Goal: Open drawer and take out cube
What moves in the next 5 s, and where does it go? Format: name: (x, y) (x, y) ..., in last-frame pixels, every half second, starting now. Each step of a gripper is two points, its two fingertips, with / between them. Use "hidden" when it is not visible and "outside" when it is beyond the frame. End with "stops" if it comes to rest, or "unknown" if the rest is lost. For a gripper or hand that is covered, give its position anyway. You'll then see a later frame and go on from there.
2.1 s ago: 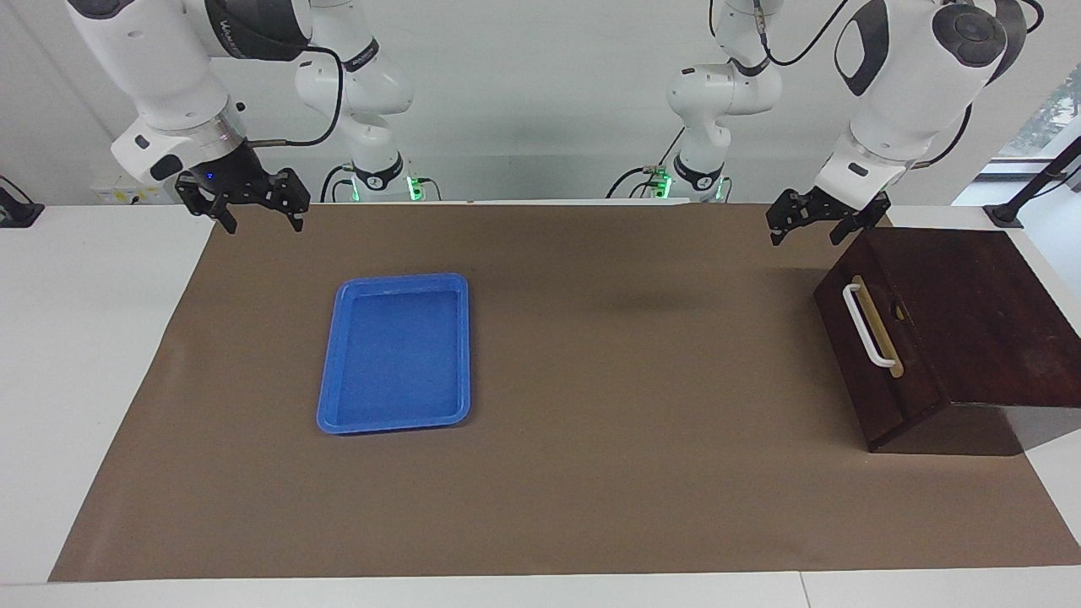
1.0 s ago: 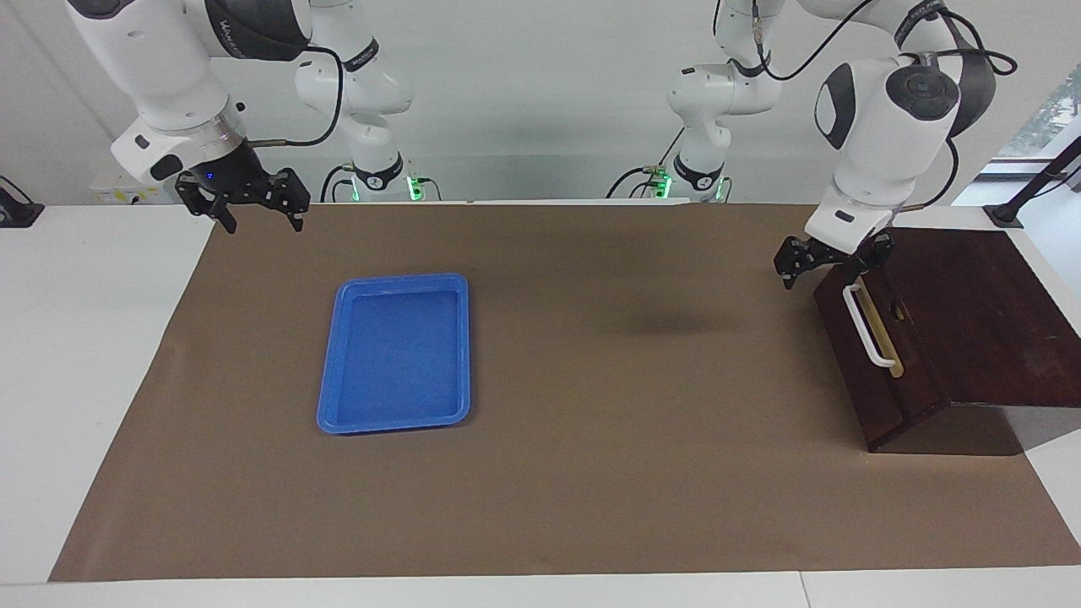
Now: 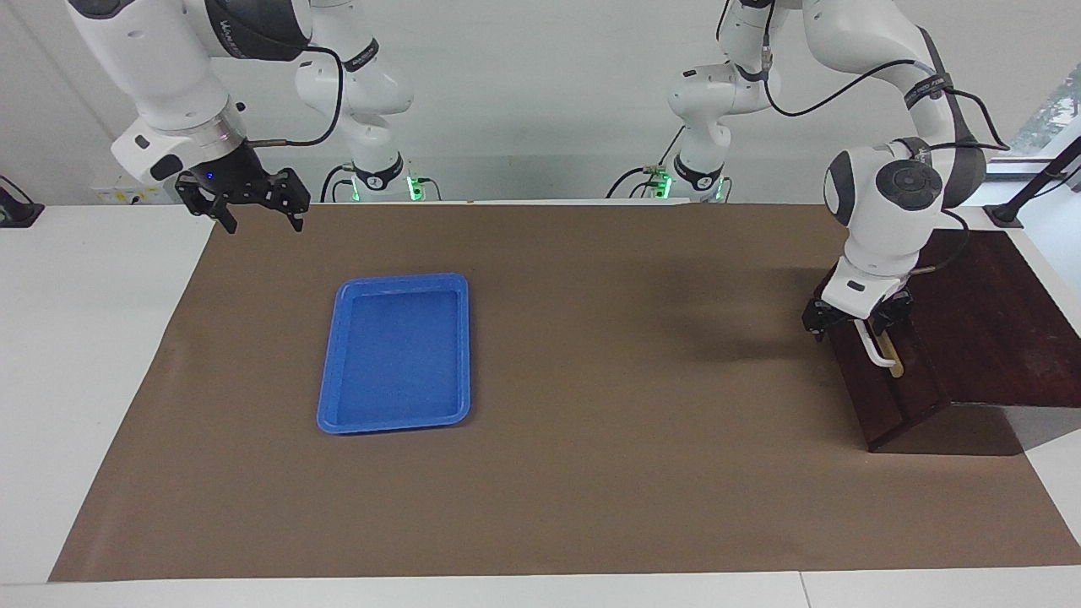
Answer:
wooden drawer with white handle: (939, 333) (939, 333) (931, 333) (895, 333) (864, 333) (853, 333) stops
yellow cube: hidden hidden hidden (865, 316) (834, 316) (824, 316) stops
robot's left gripper: (822, 338)/(876, 331) (815, 339)/(867, 333) (807, 337)/(860, 332) (767, 336)/(820, 336) (728, 330)/(781, 334) (732, 317)/(786, 320) (767, 282)/(827, 281) (841, 282)/(885, 264) (856, 300)/(862, 262) (856, 316)/(840, 273) (850, 331)/(834, 288)

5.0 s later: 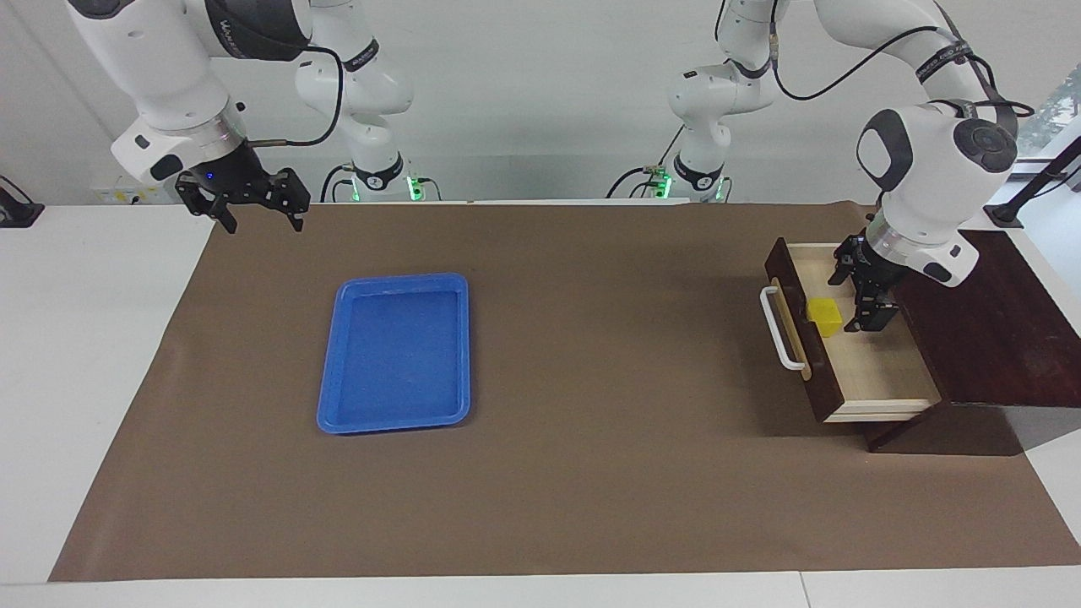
yellow cube: (823, 316) (823, 316) (826, 310) (825, 301) (767, 293) (671, 297) (654, 301) (644, 301) (637, 300) stops
robot's left gripper: (849, 331)/(833, 289) (841, 333)/(825, 293) (838, 327)/(828, 303) (844, 302)/(835, 274) (734, 308)/(726, 281) (689, 310)/(681, 284) (668, 312)/(659, 286) (664, 313)/(654, 287) (655, 312)/(645, 286) stops
robot's right gripper: (234, 228)/(296, 227) (235, 228)/(296, 227) (236, 229)/(298, 227) (236, 229)/(298, 227) (258, 230)/(317, 226) (339, 231)/(378, 245) (468, 263)/(487, 297) (545, 276)/(554, 318) (592, 285)/(602, 329) (597, 275)/(612, 318) (600, 277)/(614, 321)

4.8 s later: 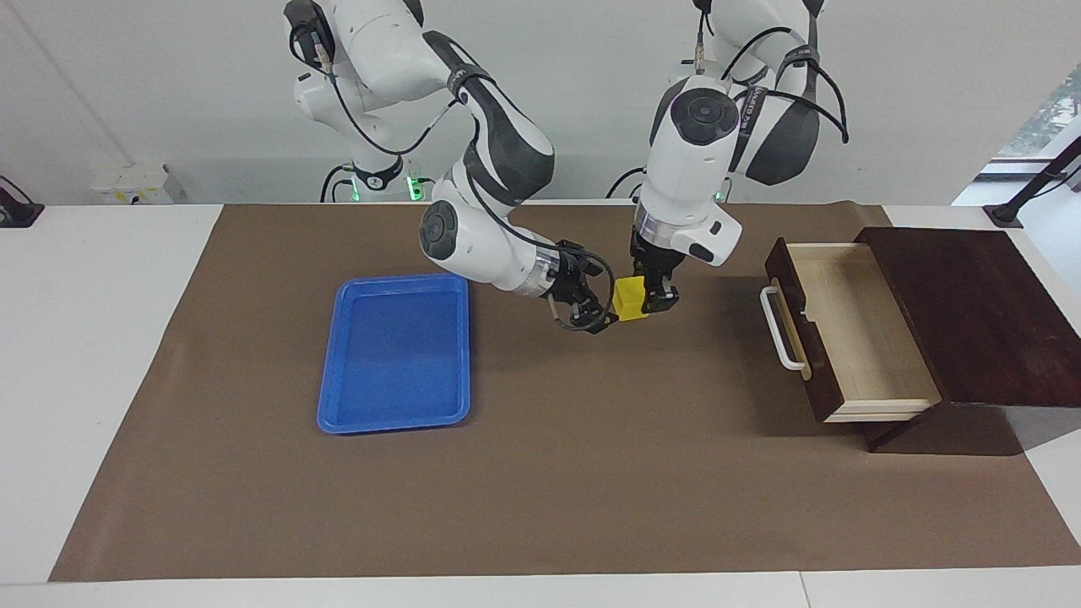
yellow cube: (630, 297) (630, 297) (629, 297) (627, 297) (625, 295) (622, 294) (598, 303) (543, 327) (457, 346) (390, 337) (374, 322)
robot's left gripper: (649, 311)/(640, 285) (648, 310)/(639, 285) (648, 310)/(639, 285) (645, 309)/(636, 284) (644, 309)/(635, 283) (642, 307)/(633, 281) (649, 311)/(635, 273) (693, 331)/(681, 286) (755, 332)/(748, 289) (792, 331)/(786, 289) (827, 330)/(820, 287)
robot's right gripper: (600, 275)/(614, 319) (597, 281)/(610, 326) (607, 280)/(619, 326) (616, 274)/(630, 318) (618, 279)/(630, 316) (619, 287)/(627, 313) (602, 291)/(609, 318) (562, 315)/(566, 345) (458, 338)/(461, 367) (382, 336)/(386, 362) (374, 312)/(380, 336)

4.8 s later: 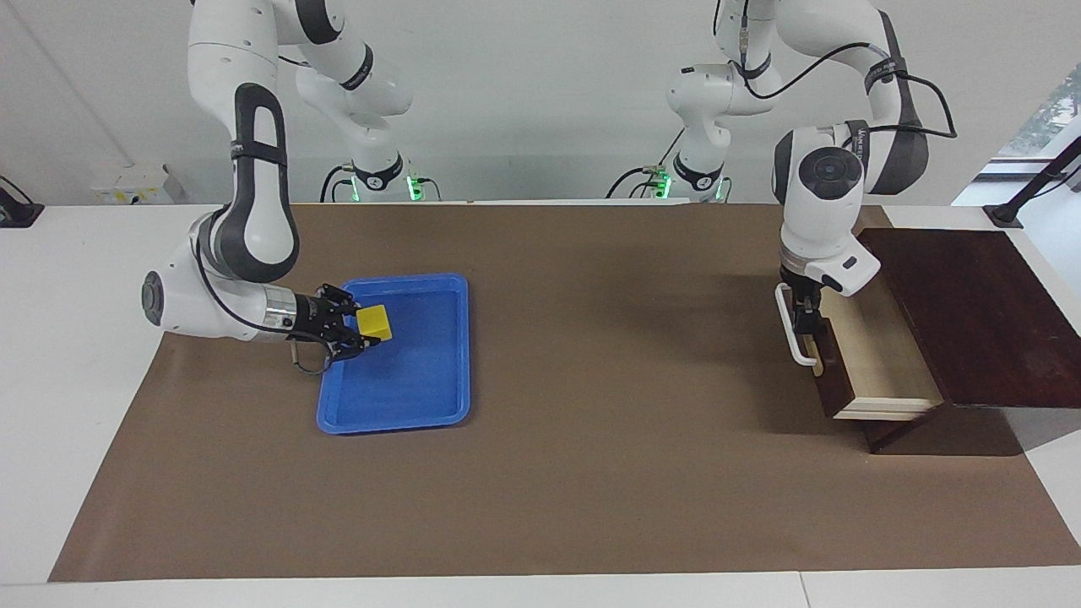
wooden drawer with white handle: (865, 329) (893, 331) (927, 332) (939, 333) stops
yellow cube: (373, 324) (376, 318) (386, 329) (395, 335) stops
robot's left gripper: (804, 330)/(798, 288) (877, 326)/(867, 284) (874, 331)/(863, 289) (831, 315)/(831, 274) (807, 284)/(835, 254) (807, 258)/(858, 249) (811, 253)/(864, 249) (805, 250)/(860, 248) stops
robot's right gripper: (372, 317)/(378, 341) (373, 309)/(378, 332) (379, 320)/(382, 343) (396, 331)/(399, 353) (392, 323)/(397, 359) (367, 307)/(381, 343) (297, 283)/(339, 300) (246, 231)/(304, 233) (247, 209)/(308, 203) (246, 210)/(307, 204) (234, 214)/(295, 210)

